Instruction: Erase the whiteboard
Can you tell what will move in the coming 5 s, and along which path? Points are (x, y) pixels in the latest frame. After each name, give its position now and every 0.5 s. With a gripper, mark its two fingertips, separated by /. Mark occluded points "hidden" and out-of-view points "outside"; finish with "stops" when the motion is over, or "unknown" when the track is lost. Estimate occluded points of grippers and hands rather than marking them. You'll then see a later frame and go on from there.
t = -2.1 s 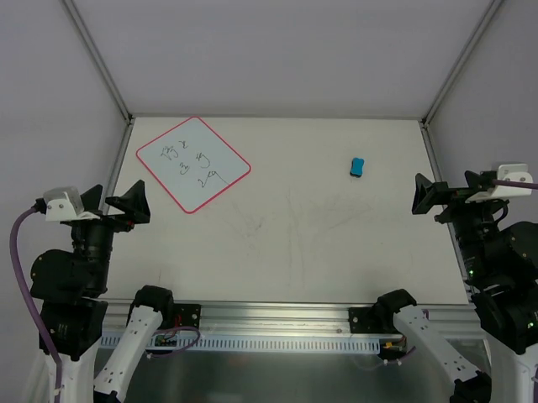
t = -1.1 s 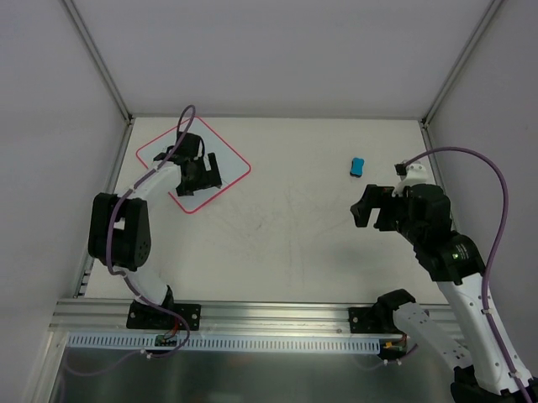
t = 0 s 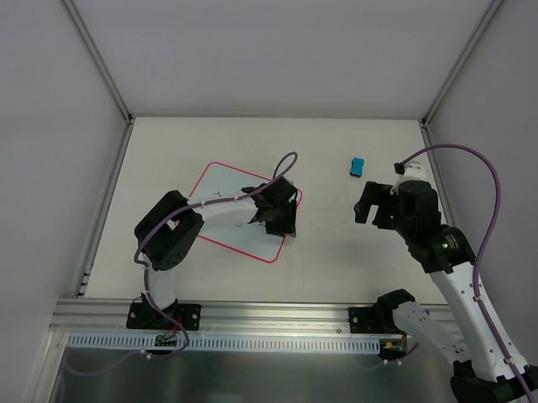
red-framed whiteboard: (241, 212) (247, 220) (247, 220) (247, 220) (247, 220) (247, 220) (247, 220) (247, 220) (264, 220) (285, 218) (288, 217)
blue eraser: (357, 167) (357, 167) (357, 167) (357, 167) (357, 167) (352, 169) (330, 180) (297, 195) (297, 205) (292, 211) (275, 214)
robot's left gripper: (285, 234)/(295, 234) (270, 199)/(297, 195) (198, 200)/(224, 190) (195, 214)/(220, 203) (189, 214)/(215, 203) (187, 214)/(211, 203) (188, 214)/(209, 204) (181, 214)/(202, 205) (207, 218)/(216, 214) (231, 227)/(231, 227) (234, 227)/(235, 227)
robot's right gripper: (356, 206)/(386, 210) (361, 171)/(389, 179) (353, 160)/(369, 165) (352, 161)/(364, 165) (353, 162)/(362, 165) (354, 162)/(360, 165) (322, 173)/(329, 174) (289, 192)/(296, 192) (291, 197)/(298, 196) (289, 207)/(296, 206) (271, 211)/(278, 209)

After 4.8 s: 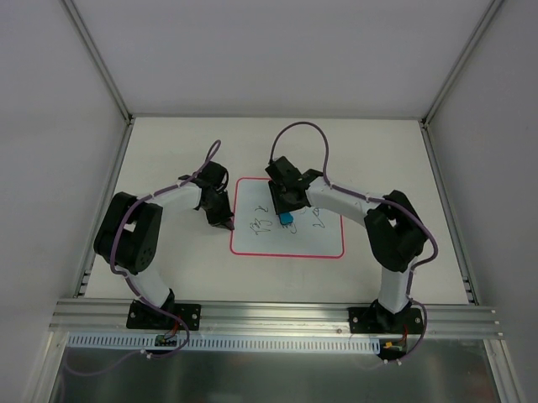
blue eraser: (284, 215) (265, 212) (260, 211) (259, 210) (260, 217) (261, 229) (286, 223) (265, 219) (264, 226) (297, 221) (287, 218)
robot's right gripper: (279, 210)/(286, 209) (259, 208)/(266, 206) (268, 203)/(275, 202) (263, 204)/(270, 203) (254, 210)/(261, 209) (253, 228)/(260, 226) (288, 216)/(296, 216) (256, 215)/(263, 214) (255, 219)/(262, 218) (298, 215)/(305, 216) (295, 210)/(302, 211)

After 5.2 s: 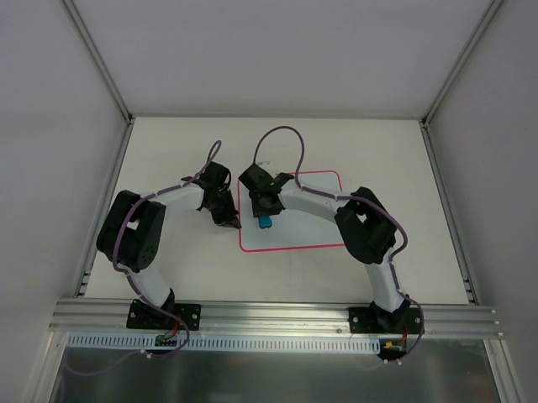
red-framed whiteboard: (294, 211) (293, 211) (292, 212) (288, 214) (284, 216) (282, 217) stops
blue eraser: (264, 219) (274, 216) (322, 200) (315, 203) (325, 206) (307, 213) (291, 222) (292, 222) (302, 221) (357, 212) (389, 218)
robot's left gripper: (238, 226)/(239, 226) (238, 227)/(238, 227) (237, 227)/(238, 227) (228, 233)/(228, 233) (227, 234)/(227, 234) (226, 234)/(227, 234) (225, 234)/(225, 234) (224, 234)/(225, 234) (223, 234)/(224, 234) stops
robot's right gripper: (259, 215)/(266, 214) (266, 208)/(273, 207) (319, 195)/(325, 197) (269, 208)/(276, 208) (321, 201)/(328, 204) (315, 205)/(321, 207) (300, 216)/(307, 218) (323, 217)/(330, 220) (273, 219)/(280, 220) (350, 204)/(357, 207) (387, 213)/(393, 217)

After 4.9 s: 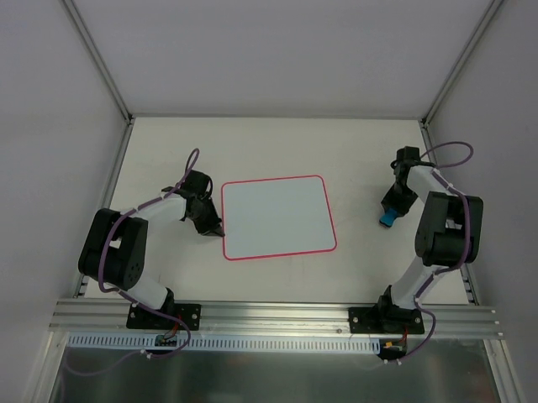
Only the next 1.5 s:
robot's left gripper: (222, 233)/(223, 232) (206, 230)/(227, 220) (149, 144)/(184, 136) (79, 146)/(125, 137)
robot's right gripper: (387, 212)/(393, 215) (381, 206)/(406, 220) (442, 131)/(480, 149) (462, 152)/(512, 164)

